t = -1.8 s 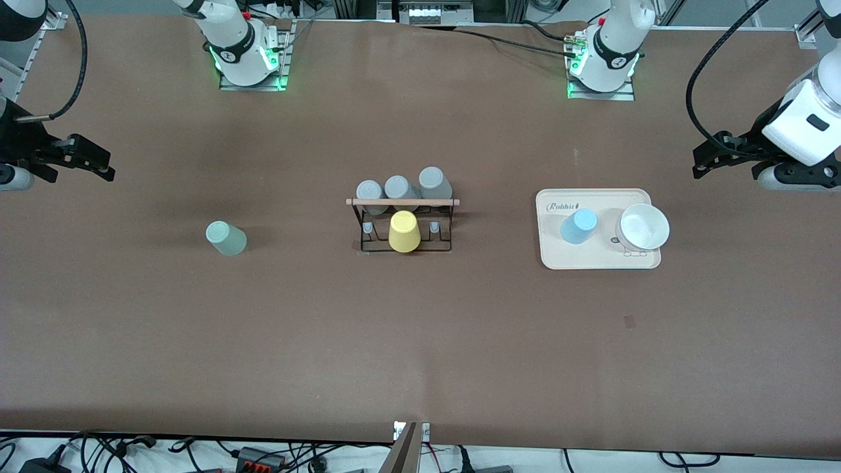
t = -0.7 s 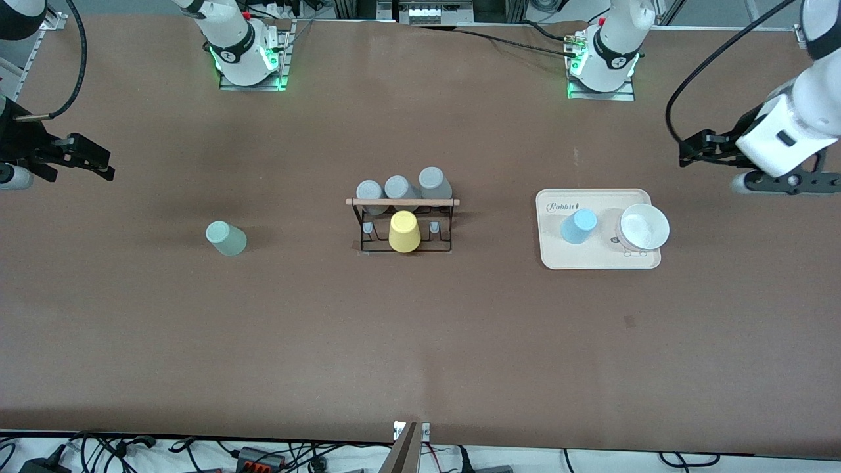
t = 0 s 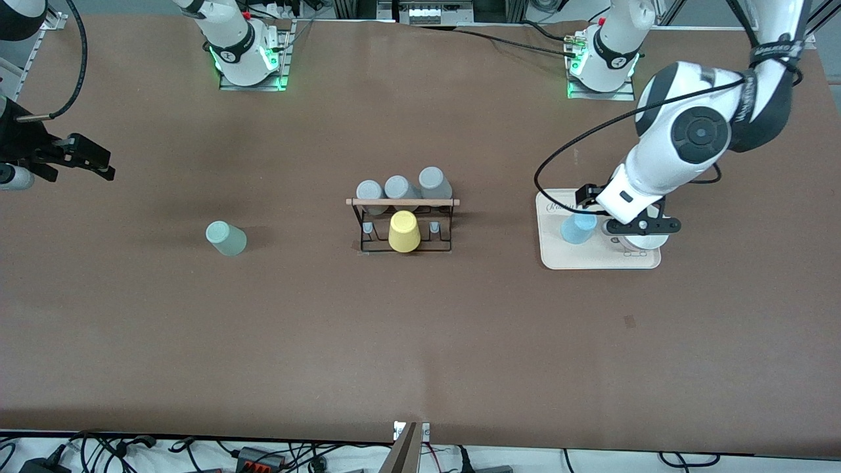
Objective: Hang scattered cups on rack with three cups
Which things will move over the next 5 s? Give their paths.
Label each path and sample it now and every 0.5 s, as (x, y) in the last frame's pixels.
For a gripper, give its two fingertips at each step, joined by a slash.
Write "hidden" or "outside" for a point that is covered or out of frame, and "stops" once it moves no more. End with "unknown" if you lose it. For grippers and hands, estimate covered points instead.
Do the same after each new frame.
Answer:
light blue cup: (578, 226) (578, 226) (578, 226) (578, 226) (583, 232) (563, 239) (513, 246) hidden hidden hidden hidden
robot's left gripper: (586, 204)/(628, 202) (579, 225)/(615, 223) (572, 225)/(608, 224) (566, 226)/(599, 225) (570, 228)/(594, 228) (571, 234)/(600, 234) (480, 236)/(509, 234) (428, 225)/(456, 223) (425, 223)/(454, 221) (419, 224)/(446, 222) (421, 231)/(447, 229)
robot's right gripper: (58, 177)/(110, 176) (60, 178)/(112, 177) (67, 182)/(118, 181) (67, 182)/(118, 181) (80, 190)/(129, 189) (99, 202)/(146, 200) (111, 217)/(157, 214) (113, 219)/(158, 217) (118, 220)/(163, 217) stops

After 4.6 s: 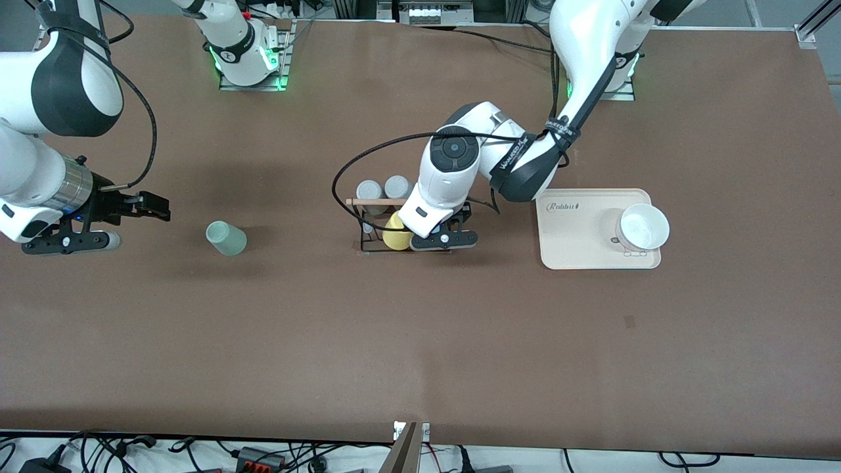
pale green cup: (226, 238) (226, 238) (226, 238) (226, 238) (226, 238) (226, 238) (226, 238) (225, 239) (224, 243) (222, 247) (253, 252)
robot's left gripper: (418, 227)/(445, 225) (421, 231)/(448, 229) (422, 230)/(448, 227) (417, 230)/(454, 227) (466, 235)/(509, 233) (591, 203)/(642, 205) (627, 165)/(680, 168) (667, 172)/(721, 177) (692, 177)/(746, 180) (699, 181)/(754, 185) (701, 181)/(756, 184)
robot's right gripper: (120, 220)/(166, 216) (127, 219)/(172, 215) (133, 220)/(177, 217) (147, 224)/(188, 221) (178, 230)/(215, 229) (201, 233)/(235, 234) (204, 234)/(238, 236) (204, 236)/(237, 239) (211, 238)/(234, 240) (197, 247)/(223, 248) (227, 253)/(257, 249)

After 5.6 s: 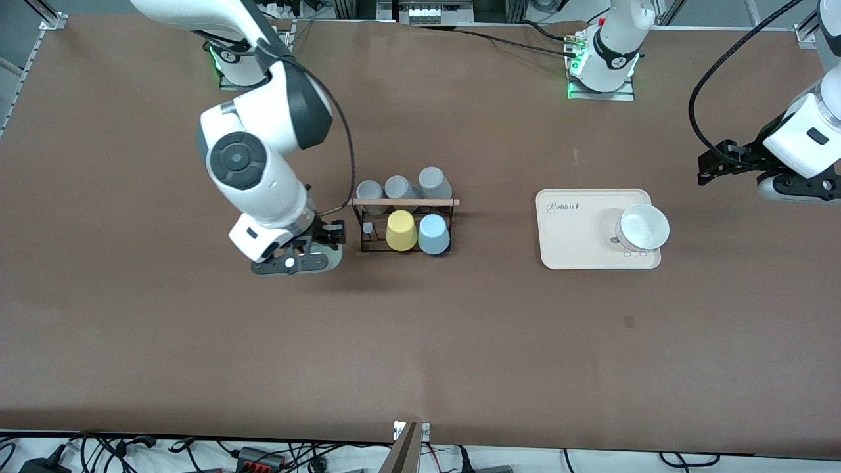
pale green cup: (323, 251) (344, 243) (364, 236) (370, 234) stops
robot's right gripper: (303, 248)/(333, 246) (343, 234)/(372, 234) (346, 224)/(375, 224) (347, 224)/(375, 224) (354, 222)/(381, 223) (353, 224)/(379, 225) (344, 228)/(382, 230) (312, 239)/(354, 243) (216, 254)/(260, 261) (104, 238)/(153, 240) (45, 222)/(99, 221)

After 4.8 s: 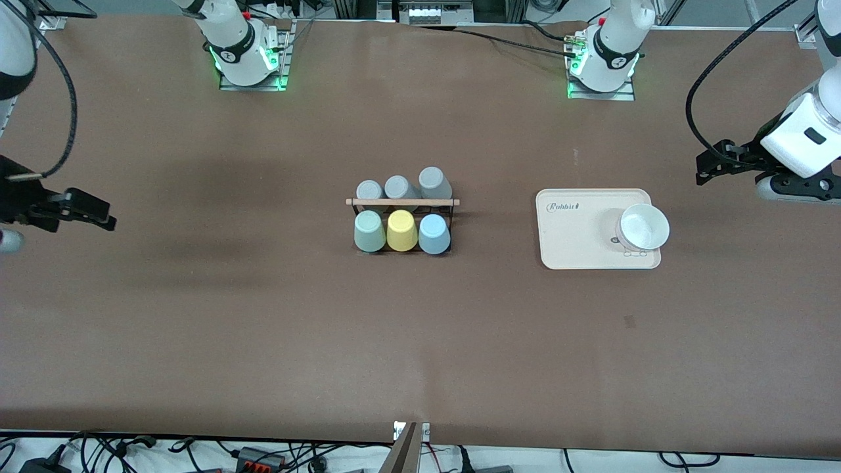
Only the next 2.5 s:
robot's right gripper: (58, 226)/(110, 225) (55, 215)/(107, 214) (71, 191)/(120, 190) (72, 185)/(121, 183) (69, 179)/(119, 177) (66, 179)/(116, 178)

